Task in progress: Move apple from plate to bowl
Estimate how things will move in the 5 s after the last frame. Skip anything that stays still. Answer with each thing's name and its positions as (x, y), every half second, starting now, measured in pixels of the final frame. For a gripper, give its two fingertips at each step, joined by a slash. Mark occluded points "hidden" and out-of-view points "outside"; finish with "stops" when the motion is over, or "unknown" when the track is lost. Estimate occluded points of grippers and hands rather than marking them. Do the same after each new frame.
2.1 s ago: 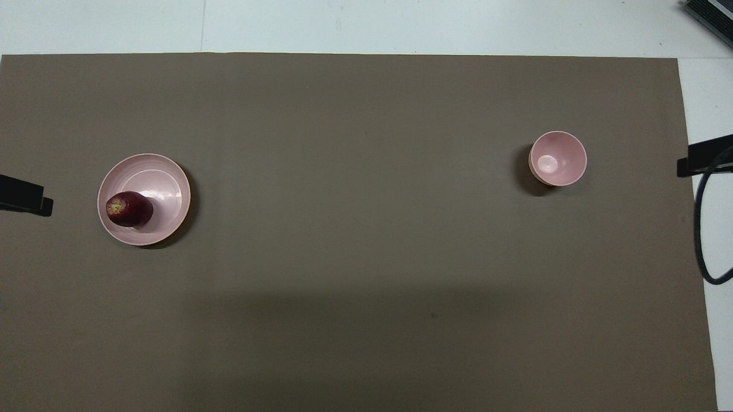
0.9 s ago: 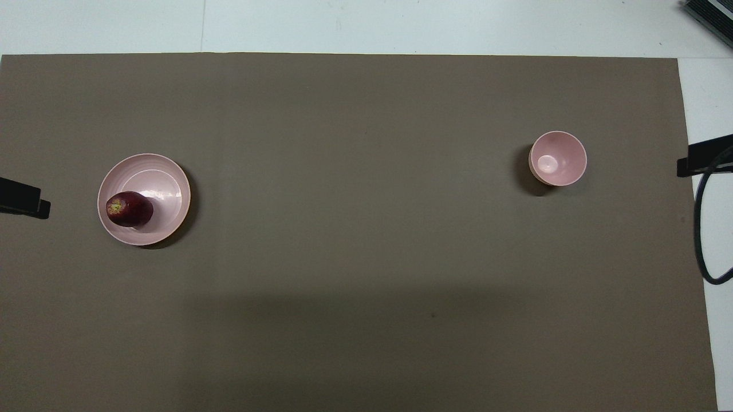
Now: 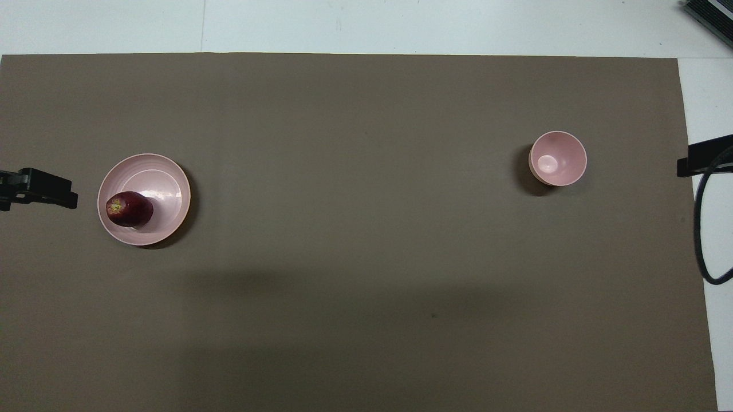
dark red apple: (129, 209) (129, 209) (129, 209) (129, 209) (129, 209) (133, 196) (137, 181) (162, 162) (193, 150) (247, 156) (321, 173)
robot's left gripper: (69, 200)/(5, 203) (105, 197)/(51, 200) (120, 193)/(73, 196) (139, 199)/(97, 201) (148, 206)/(107, 209) (146, 203)/(111, 207) (149, 176)/(113, 183) (180, 152)/(151, 168) (193, 133)/(171, 159) (265, 132)/(246, 164) (329, 152)/(311, 187)
robot's right gripper: outside/(683, 168) outside/(683, 168) outside/(681, 185) outside/(690, 196) outside/(691, 190) outside/(694, 175) outside/(694, 175) outside/(694, 175) outside/(684, 176) (717, 166)/(652, 149) (605, 153)/(566, 127)

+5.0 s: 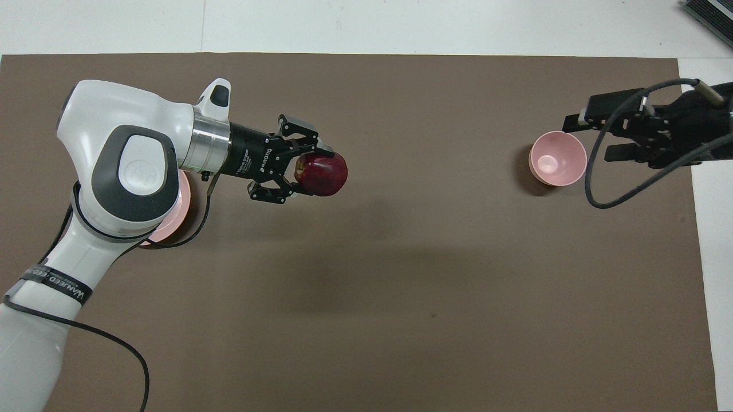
dark red apple: (321, 173) (360, 187) (400, 195) (434, 195) (445, 193) (454, 198) (466, 207) (466, 209) stops
robot's left gripper: (329, 152)/(311, 187) (368, 175)/(350, 216) (406, 168)/(393, 217) (438, 167)/(427, 218) (451, 165)/(441, 217) (459, 170)/(449, 222) (473, 180)/(463, 231) (472, 181)/(462, 232) (476, 180)/(463, 240) (461, 181)/(442, 237) (407, 174)/(382, 220)
robot's right gripper: (605, 153)/(566, 127) (546, 143)/(519, 121) (492, 157)/(479, 141) (475, 177)/(466, 165) (473, 195)/(465, 185) (474, 205)/(467, 196) (470, 213)/(463, 204) (468, 213)/(462, 205) stops

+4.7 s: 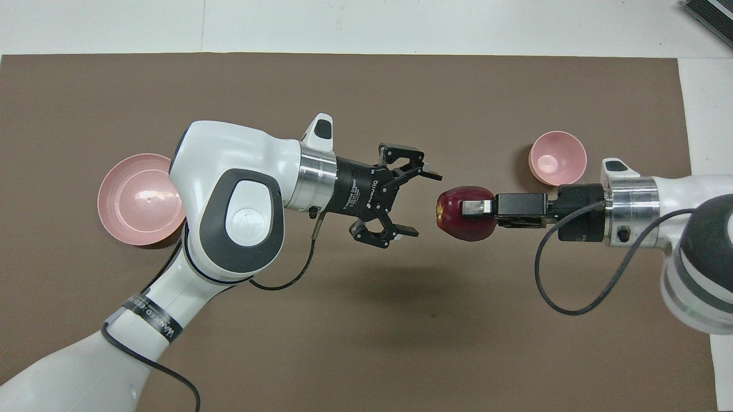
dark red apple: (467, 213) (468, 214) (503, 207) (561, 190) (591, 171) (576, 156) (559, 153) (555, 155) (556, 157) (558, 158) (564, 156)
robot's left gripper: (438, 178)/(417, 229) (386, 170)/(359, 212) (322, 155)/(291, 188) (252, 135)/(215, 160) (171, 135)/(123, 149) (139, 140)/(85, 151) (144, 147)/(88, 154) (109, 157)/(45, 159) (81, 186)/(12, 186) (77, 197)/(7, 197) (76, 207)/(6, 207)
robot's right gripper: (470, 217)/(461, 209) (472, 218)/(462, 210) (509, 212)/(493, 203) (586, 197)/(552, 193) (624, 165)/(583, 168) (604, 151)/(563, 153) (587, 145)/(549, 147) (581, 147)/(544, 148) (578, 148)/(541, 148) (582, 144)/(541, 144) (594, 134)/(549, 131)

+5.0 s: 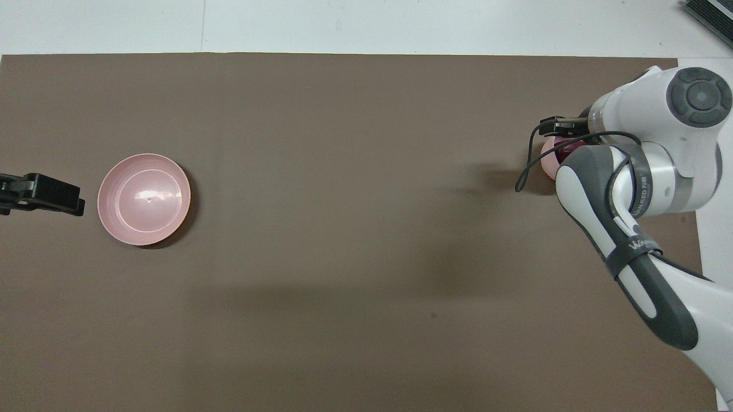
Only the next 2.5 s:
robot's right gripper: (594, 134)/(549, 131) (623, 127)/(572, 121) (685, 153)/(624, 142) (698, 169)/(633, 155) (720, 195)/(651, 180) (717, 198)/(648, 183)

